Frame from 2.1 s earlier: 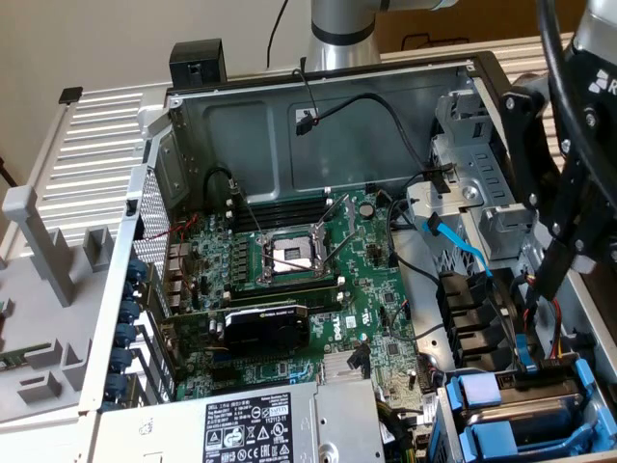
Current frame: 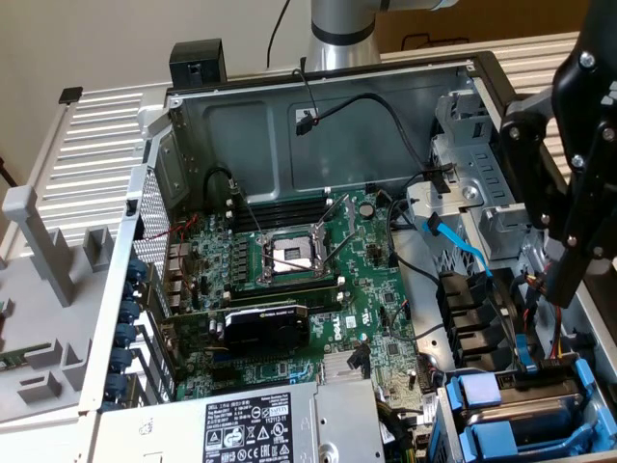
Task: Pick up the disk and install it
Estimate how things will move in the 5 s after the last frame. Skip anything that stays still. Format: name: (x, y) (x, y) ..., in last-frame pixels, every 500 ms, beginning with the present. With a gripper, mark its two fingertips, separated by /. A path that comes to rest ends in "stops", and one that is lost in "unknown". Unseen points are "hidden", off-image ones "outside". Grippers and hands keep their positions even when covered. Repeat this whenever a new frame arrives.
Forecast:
black robot gripper: (551, 298)/(558, 304) (552, 299)/(559, 304) (553, 299)/(559, 305) (555, 300)/(561, 305) (556, 300)/(563, 306) (558, 301)/(565, 306) (560, 301)/(567, 307) stops

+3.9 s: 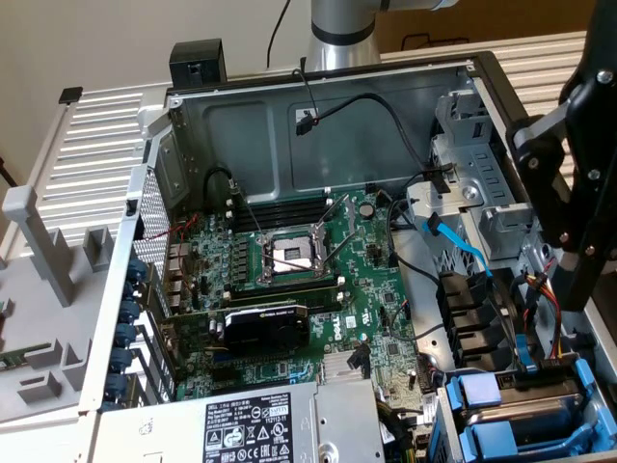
black robot gripper: (564, 303)/(571, 310) (564, 303)/(571, 310) (564, 303)/(571, 309) (564, 302)/(571, 309) (564, 302)/(571, 309) (564, 302)/(571, 309) (564, 302)/(571, 309) (565, 303)/(572, 310) (566, 309)/(573, 316) (566, 316)/(573, 323) (565, 322)/(571, 329)

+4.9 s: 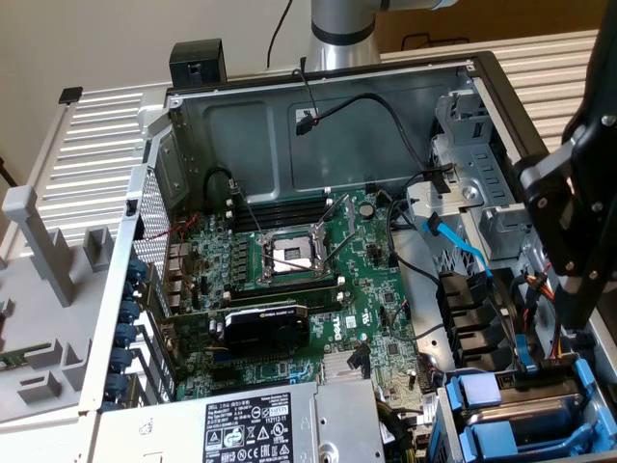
black robot gripper: (565, 321)/(572, 328) (563, 325)/(570, 332) (561, 331)/(568, 338) (558, 340)/(565, 347) (556, 349)/(563, 356) (555, 357)/(561, 364) (552, 360)/(559, 367) (551, 363)/(558, 370) (548, 366)/(555, 373) stops

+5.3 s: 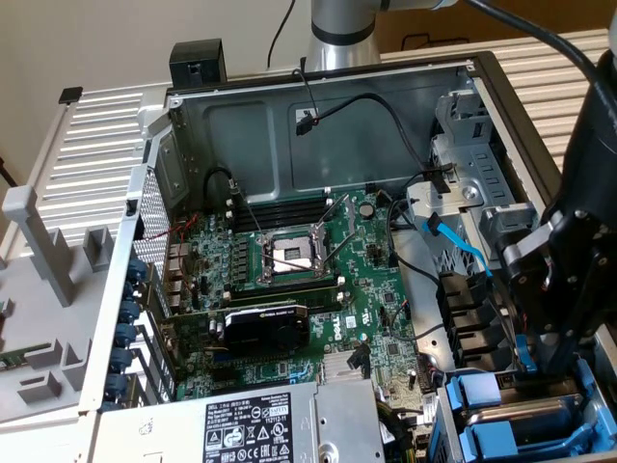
black robot gripper: (546, 368)/(552, 375) (546, 368)/(552, 375) (546, 369)/(552, 376) (546, 370)/(552, 377) (545, 371)/(552, 378) (545, 371)/(551, 378) (544, 372)/(551, 379) (544, 372)/(550, 379) (544, 372)/(550, 379) (547, 365)/(554, 371) (552, 352)/(559, 358)

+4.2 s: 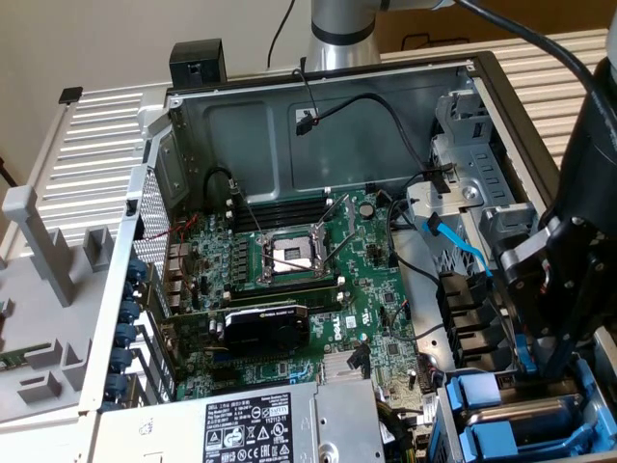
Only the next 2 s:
black robot gripper: (544, 372)/(550, 379) (549, 359)/(556, 366) (554, 347)/(561, 353) (560, 334)/(566, 340) (565, 321)/(572, 328)

